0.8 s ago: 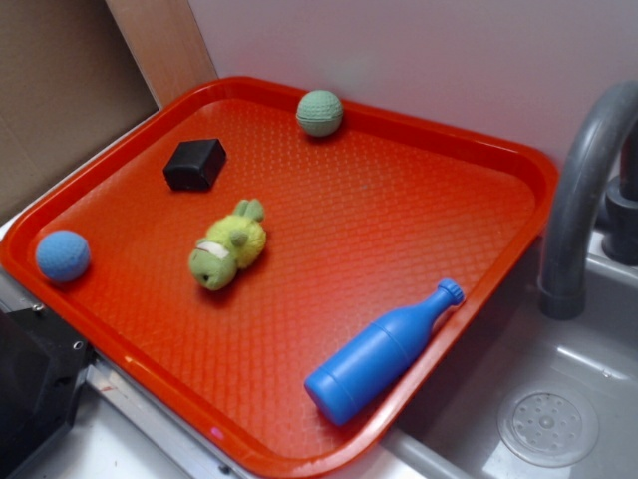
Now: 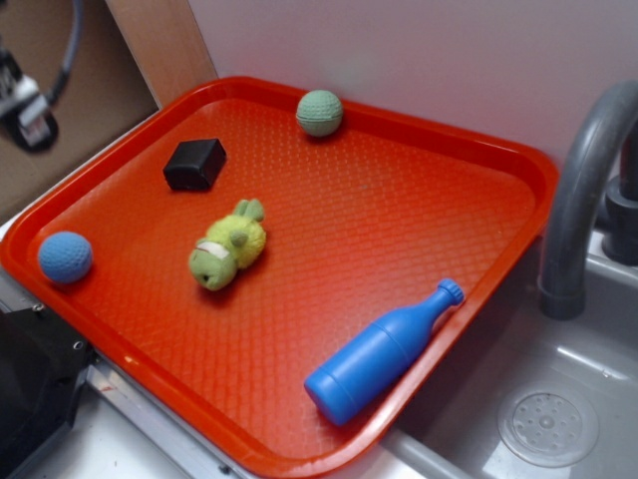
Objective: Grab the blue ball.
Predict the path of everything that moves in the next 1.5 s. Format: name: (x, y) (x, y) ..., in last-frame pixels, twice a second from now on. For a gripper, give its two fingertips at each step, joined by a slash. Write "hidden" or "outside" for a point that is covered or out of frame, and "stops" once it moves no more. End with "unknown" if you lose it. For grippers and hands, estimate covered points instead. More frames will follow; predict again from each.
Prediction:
blue ball: (65, 257) (65, 258) (60, 260) (65, 146)
robot's right gripper: outside/(43, 132) (51, 225)/(86, 260) (65, 255)/(91, 287) (73, 141)/(106, 165)

